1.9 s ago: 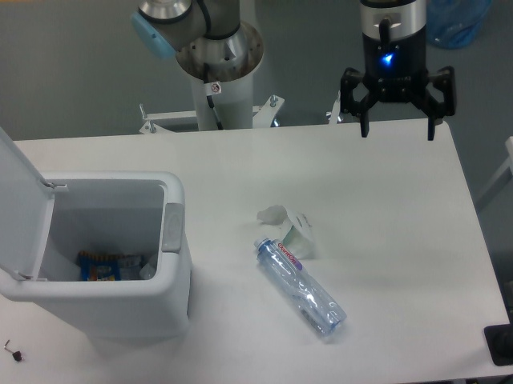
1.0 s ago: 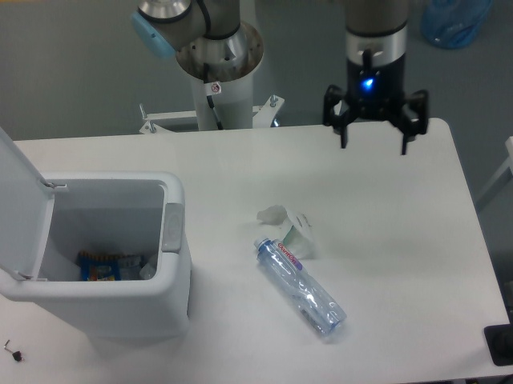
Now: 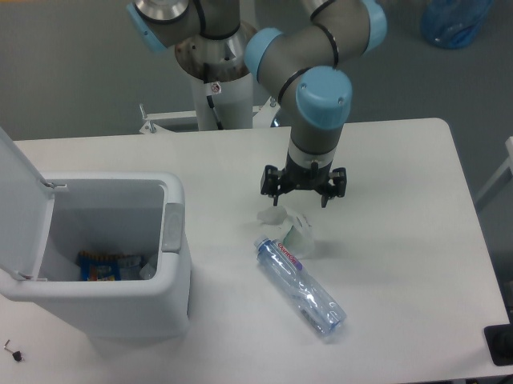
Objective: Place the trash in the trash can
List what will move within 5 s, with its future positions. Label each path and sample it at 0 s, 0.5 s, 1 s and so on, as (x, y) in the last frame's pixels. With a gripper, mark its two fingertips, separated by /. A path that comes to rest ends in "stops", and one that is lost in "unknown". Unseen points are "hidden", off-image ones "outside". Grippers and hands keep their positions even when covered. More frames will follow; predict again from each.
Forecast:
crumpled white plastic wrapper: (293, 229) (293, 229) (297, 231) (311, 235) (308, 233) (292, 226) (189, 215) (89, 210) (99, 232) (113, 244) (124, 255)
gripper: (322, 205)/(277, 204) (318, 219)/(275, 220) (306, 225)/(288, 225) (306, 227)/(306, 227) (335, 208)/(335, 208) (318, 198)/(318, 198) (203, 156)/(203, 156) (92, 166)/(91, 166) (120, 186)/(52, 160) (221, 202)/(160, 196) (328, 239)/(282, 253)

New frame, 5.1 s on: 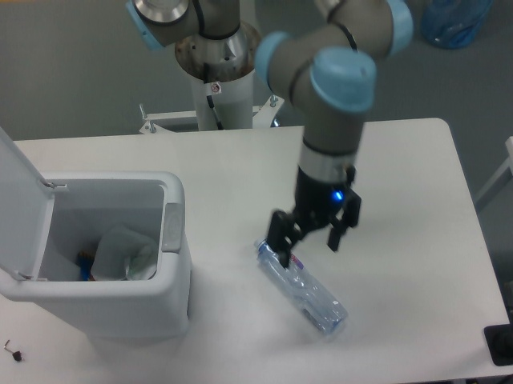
gripper: (331, 247)/(286, 261) (356, 278)/(316, 298) (353, 294)/(315, 314) (348, 308)/(309, 328) (349, 310)/(311, 330) (344, 313)/(311, 331) (342, 314)/(314, 329) (341, 314)/(316, 328) (339, 315)/(316, 327) (343, 314)/(318, 327) (366, 322)/(336, 336)

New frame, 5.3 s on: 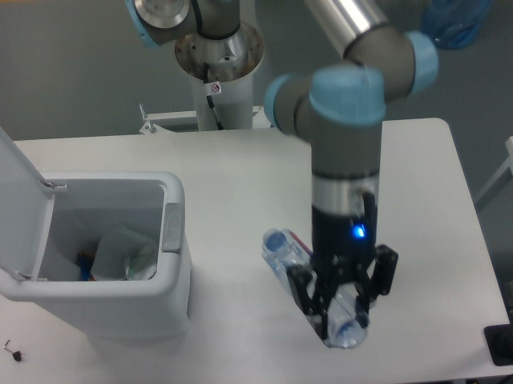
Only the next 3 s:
clear plastic water bottle: (314, 288) (255, 263) (174, 246) (109, 237) (103, 254) (124, 258) (145, 262)
gripper: (366, 325)/(329, 336) (297, 272)/(248, 273) (189, 245)/(135, 239) (128, 267)/(78, 258) (131, 282)/(81, 274) (142, 280)/(66, 264) (291, 274)/(223, 269)

